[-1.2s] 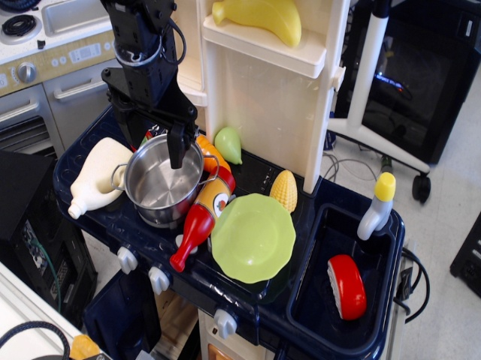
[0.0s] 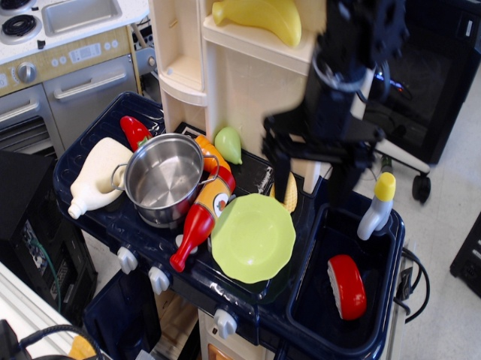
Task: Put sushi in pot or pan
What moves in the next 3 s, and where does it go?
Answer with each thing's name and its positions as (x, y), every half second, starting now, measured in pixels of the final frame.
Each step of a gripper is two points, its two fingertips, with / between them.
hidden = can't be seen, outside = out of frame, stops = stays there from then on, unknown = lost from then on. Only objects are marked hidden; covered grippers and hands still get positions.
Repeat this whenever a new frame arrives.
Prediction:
red and white toy sushi: (346, 286) (346, 286) (345, 287) (340, 288) (336, 288) (292, 230) (213, 156)
black robot gripper: (280, 200)/(336, 207) (322, 254)/(375, 274) (344, 286)/(392, 310) (333, 282)/(377, 299) (323, 279)/(361, 287) (274, 219)/(312, 229) (197, 150)/(234, 164)

